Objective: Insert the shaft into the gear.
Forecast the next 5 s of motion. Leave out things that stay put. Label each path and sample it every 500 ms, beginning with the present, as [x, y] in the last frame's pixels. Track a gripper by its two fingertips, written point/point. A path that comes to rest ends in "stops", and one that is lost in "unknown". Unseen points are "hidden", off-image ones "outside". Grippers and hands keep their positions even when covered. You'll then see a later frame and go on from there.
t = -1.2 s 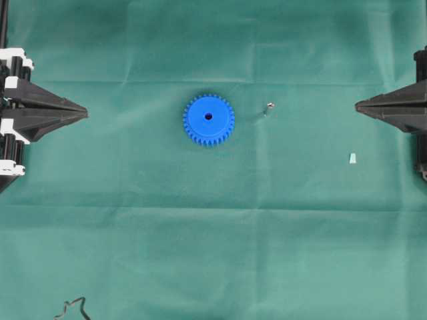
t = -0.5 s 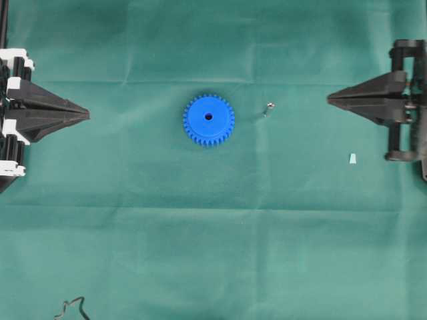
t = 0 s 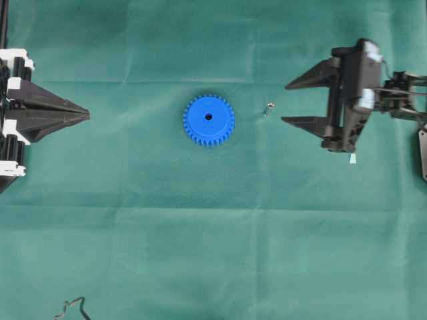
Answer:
small metal shaft: [269, 109] [269, 108] [269, 108] [267, 103] [254, 100] [226, 102] [205, 102] [207, 109] [208, 114] stops
robot's right gripper: [268, 121]/[275, 81] [253, 116]/[262, 86] [254, 104]/[256, 95] [253, 104]/[255, 97] [252, 100]/[254, 93] [208, 105]/[210, 97] [191, 106]/[192, 98] [192, 113]/[193, 105] [193, 115]/[194, 107] [194, 118]/[195, 110] [194, 121]/[196, 108]

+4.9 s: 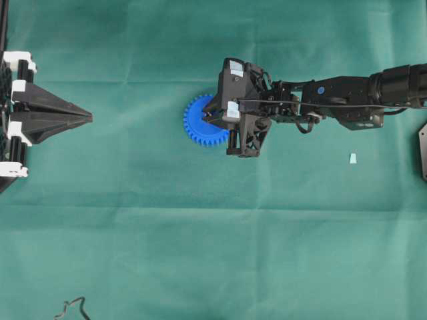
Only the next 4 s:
robot's right gripper: [194, 118]/[196, 111] [190, 131]/[197, 93] [209, 114]/[217, 70] [273, 115]/[279, 68] [307, 118]/[312, 69] stops

